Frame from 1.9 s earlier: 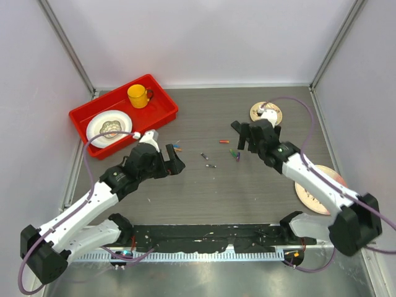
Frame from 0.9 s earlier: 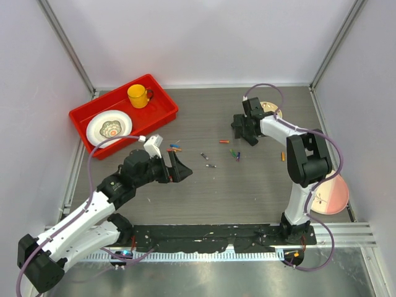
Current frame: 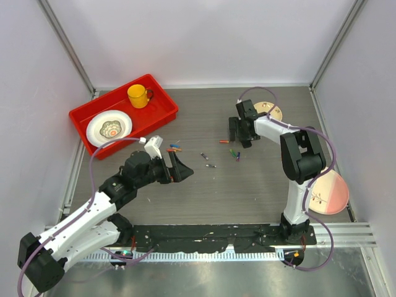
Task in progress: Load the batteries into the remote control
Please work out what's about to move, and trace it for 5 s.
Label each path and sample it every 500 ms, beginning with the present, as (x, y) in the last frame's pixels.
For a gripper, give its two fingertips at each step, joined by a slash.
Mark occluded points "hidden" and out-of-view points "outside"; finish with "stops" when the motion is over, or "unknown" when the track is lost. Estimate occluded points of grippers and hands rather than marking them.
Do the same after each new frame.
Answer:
black remote control: (242, 133) (241, 133) (241, 133) hidden hidden (192, 173) stops
black battery cover: (246, 142) (243, 143) (242, 143) hidden hidden (193, 182) stops
robot's left gripper: (177, 172)/(192, 171) (178, 173)/(192, 171) (177, 173)/(192, 171) (165, 164)/(182, 161) (142, 163)/(160, 155) (138, 167)/(155, 157) (138, 168)/(156, 158) (152, 171)/(170, 163) (180, 163)/(200, 160) (182, 167)/(201, 166) (183, 169)/(197, 167)
robot's right gripper: (233, 141)/(250, 140) (236, 141)/(249, 141) (238, 141)/(246, 141) (222, 133)/(232, 133) (191, 173)/(201, 172) (192, 179)/(201, 179) (185, 181)/(200, 181) (206, 164)/(229, 164) (221, 166)/(243, 163) stops

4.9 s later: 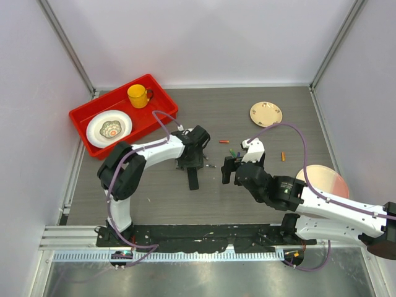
black remote control: (192, 175) (192, 175) (193, 175) (195, 169) (195, 151) (196, 153) (196, 153) (196, 153) (198, 152) (203, 154) (205, 158)
black battery cover: (194, 184) (193, 184) (194, 184) (198, 180) (199, 164) (199, 167) (199, 168) (199, 167) (199, 167) hidden hidden
robot's left gripper: (183, 169)/(197, 168) (185, 167)/(196, 166) (187, 167)/(195, 166) (192, 156)/(198, 153) (193, 142)/(193, 140) (195, 144)/(194, 142) (195, 145)/(194, 143) (195, 144)/(195, 142) (196, 145)/(194, 140) (190, 137)/(201, 134) (195, 154)/(206, 151)
robot's right gripper: (222, 168)/(245, 165) (223, 169)/(245, 166) (223, 169)/(245, 166) (223, 161)/(244, 159) (205, 163)/(215, 162) (201, 165)/(207, 163) (196, 161)/(202, 160) (192, 167)/(196, 166) (196, 170)/(200, 168) (201, 171)/(209, 166) (205, 170)/(214, 165)

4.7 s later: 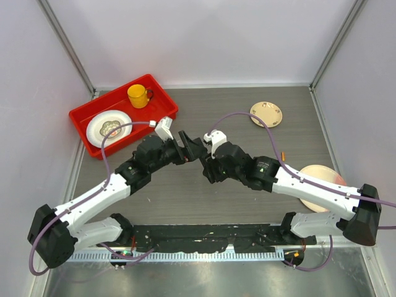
black remote control: (205, 158) (205, 158) (205, 158) (199, 158) (190, 158) (185, 155) (184, 153) (183, 153) (182, 153) (182, 153) (191, 159)
black battery cover: hidden hidden hidden (203, 170) (199, 168) (195, 164) (193, 163) (193, 163) (192, 163) (193, 163) (200, 170)
robot's left gripper: (193, 151)/(205, 148) (198, 155)/(207, 152) (207, 153)/(209, 152) (203, 154)/(205, 154) (189, 151)/(191, 151) (186, 147)/(188, 146) (186, 147)/(187, 146) (185, 147)/(187, 147) (184, 146)/(185, 146) (184, 147)/(185, 146) (192, 152)/(193, 152)
robot's right gripper: (205, 172)/(213, 167) (205, 171)/(214, 166) (205, 171)/(214, 166) (202, 174)/(219, 164) (202, 173)/(219, 170) (195, 161)/(206, 166) (191, 161)/(200, 165) (190, 159)/(198, 163) (191, 159)/(196, 162) (191, 158)/(202, 163) (198, 160)/(217, 153)

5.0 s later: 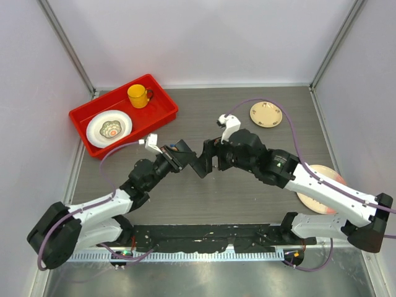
black remote control: (192, 159) (199, 161) (199, 160) (199, 160) (197, 156) (193, 152) (185, 161) (182, 166) (178, 166) (170, 170) (171, 174)
black battery cover: (200, 170) (206, 172) hidden hidden hidden hidden hidden (249, 178) stops
robot's left gripper: (193, 152)/(194, 152) (201, 154)/(202, 154) (203, 153)/(203, 153) (203, 153)/(203, 153) (203, 152)/(204, 152) (195, 146)/(195, 146) (187, 155)/(188, 155) (184, 160)/(185, 160) (182, 159)/(183, 159) (172, 164)/(172, 164) (175, 168)/(175, 168)
robot's right gripper: (198, 161)/(217, 153) (205, 178)/(224, 167) (203, 181)/(220, 169) (206, 178)/(216, 171) (207, 178)/(216, 172) (220, 174)/(230, 169) (243, 180)/(253, 179) (241, 183)/(256, 181) (234, 164)/(251, 164) (204, 150)/(220, 145) (185, 150)/(194, 144)

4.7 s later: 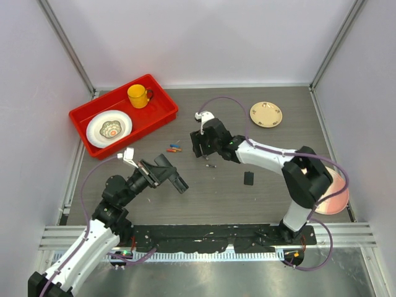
black remote control: (171, 174) (171, 175) (171, 176) (171, 176) (171, 176) (171, 176) (173, 175) (174, 175) (179, 175) (180, 175) (177, 178)
red-orange battery: (171, 150) (171, 150) (171, 150) (171, 150) (171, 152) (171, 155) (173, 159) (174, 162) hidden hidden hidden
robot's left gripper: (174, 168)/(175, 167) (174, 168)/(174, 168) (174, 168)/(174, 169) (174, 169)/(174, 169) (174, 169)/(175, 169) (174, 169)/(174, 169) (174, 169)/(174, 169) (176, 168)/(176, 168) (183, 168)/(183, 168) (186, 169)/(186, 169) (181, 171)/(181, 171)
robot's right gripper: (195, 149)/(208, 144) (180, 151)/(189, 144) (178, 152)/(184, 146) (172, 151)/(182, 143) (166, 146)/(175, 138) (169, 147)/(177, 141) (177, 142)/(180, 140) (195, 139)/(197, 139) (210, 140)/(212, 140) (213, 165)/(215, 165) (208, 184)/(210, 183)

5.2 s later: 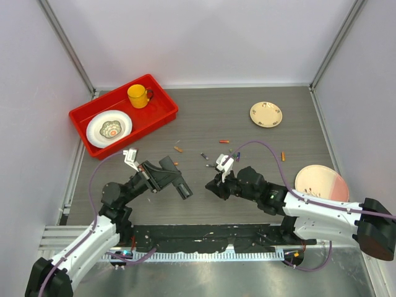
black remote control: (176, 178) (174, 179) (173, 179) (174, 179) (174, 179) (174, 179) (175, 178) (176, 178) (177, 177) (187, 167) (191, 162)
blue battery: hidden hidden hidden hidden hidden (214, 190) (214, 187) (215, 183) (215, 180) hidden hidden
robot's left gripper: (180, 171)/(180, 172) (178, 172)/(178, 173) (177, 173)/(177, 173) (177, 172)/(177, 172) (177, 172)/(177, 172) (177, 172)/(177, 172) (177, 173)/(178, 172) (177, 172)/(178, 172) (179, 172)/(179, 171) (191, 160)/(191, 160) (196, 156)/(196, 156)
robot's right gripper: (206, 186)/(208, 184) (206, 186)/(207, 185) (208, 184)/(210, 183) (204, 174)/(206, 172) (210, 183)/(211, 182) (210, 186)/(213, 184) (211, 187)/(215, 185) (213, 188)/(216, 186) (213, 181)/(215, 180) (208, 179)/(211, 178) (199, 175)/(201, 174)

